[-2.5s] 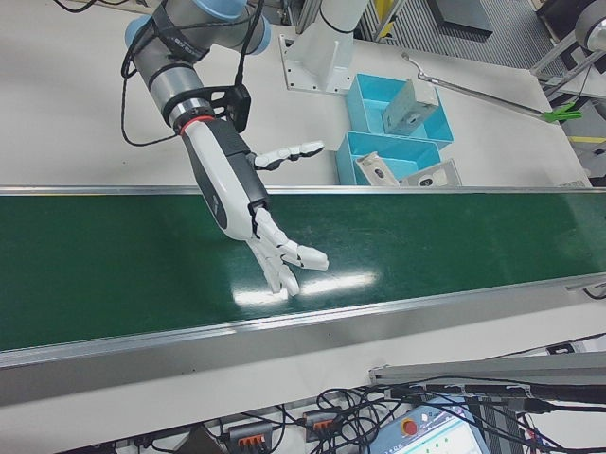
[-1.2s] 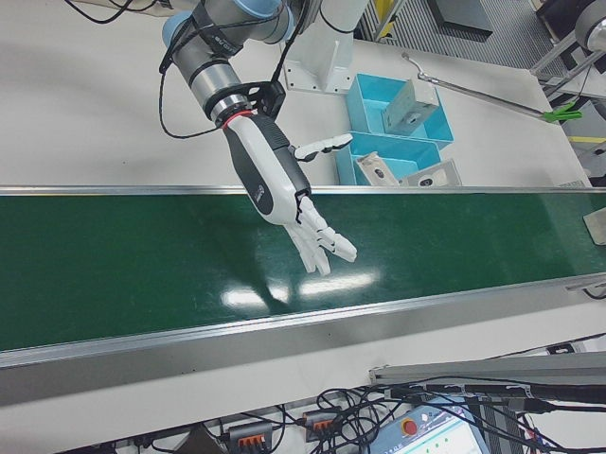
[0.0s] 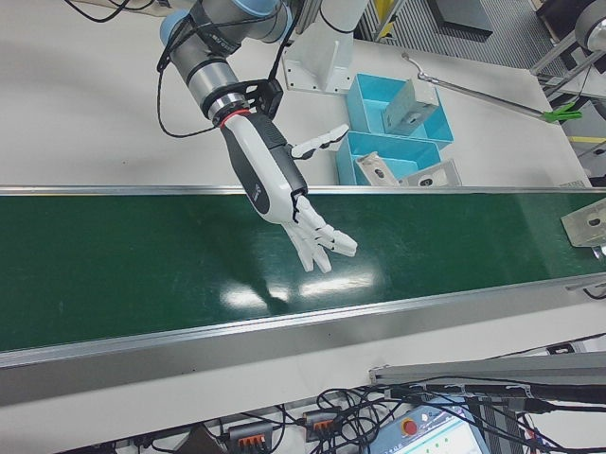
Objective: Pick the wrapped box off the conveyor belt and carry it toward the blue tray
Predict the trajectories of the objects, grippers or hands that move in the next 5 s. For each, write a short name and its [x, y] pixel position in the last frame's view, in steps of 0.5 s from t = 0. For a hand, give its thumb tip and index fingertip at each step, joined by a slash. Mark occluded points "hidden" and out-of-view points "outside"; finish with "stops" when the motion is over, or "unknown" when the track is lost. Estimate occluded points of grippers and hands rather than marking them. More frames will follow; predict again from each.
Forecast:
plastic-wrapped white box: [595, 221] [590, 221] [585, 220] [577, 220] [569, 220] [562, 220] [554, 221] [542, 221] [531, 222] [520, 223] [507, 223]
white five-fingered robot hand: [347, 127]/[356, 250] [347, 126]/[356, 250] [347, 126]/[355, 250] [348, 123]/[357, 246] [348, 119]/[359, 242] [345, 111]/[355, 235] [342, 110]/[346, 233] [347, 139]/[344, 251] [362, 157]/[358, 260] [374, 166]/[372, 262] [381, 170]/[380, 260]

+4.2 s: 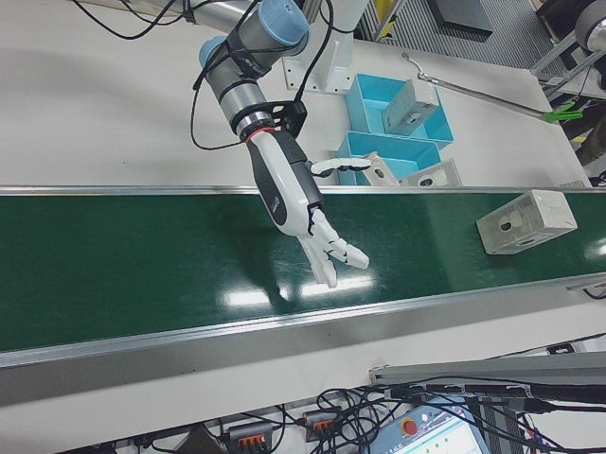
plastic-wrapped white box: [526, 222] [514, 223] [501, 223] [488, 223] [476, 223] [465, 224] [451, 224] [434, 225] [422, 220] [425, 197] [439, 159]
white five-fingered robot hand: [370, 164]/[367, 263] [377, 167]/[376, 261] [384, 171]/[384, 259] [385, 165]/[385, 258] [387, 158]/[386, 257] [396, 165]/[398, 257] [403, 172]/[407, 262] [409, 181]/[414, 271] [406, 188]/[425, 259] [408, 171]/[438, 230] [418, 134]/[450, 192]

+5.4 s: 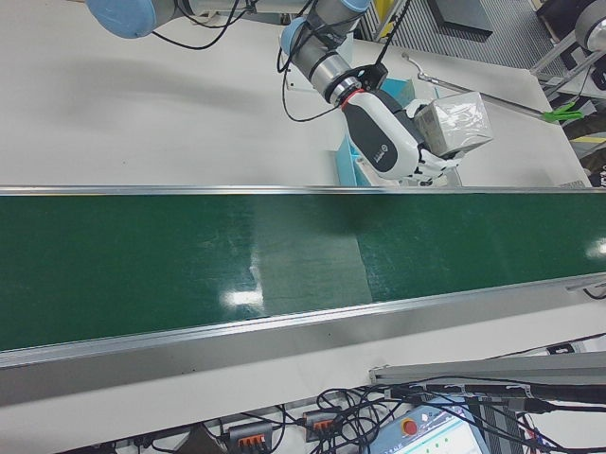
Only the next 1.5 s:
plastic-wrapped white box: [452, 126] [429, 137] [406, 147] [392, 154]
white five-fingered robot hand: [426, 101]/[460, 159] [428, 93]/[458, 160] [430, 84]/[457, 162] [432, 78]/[455, 163]

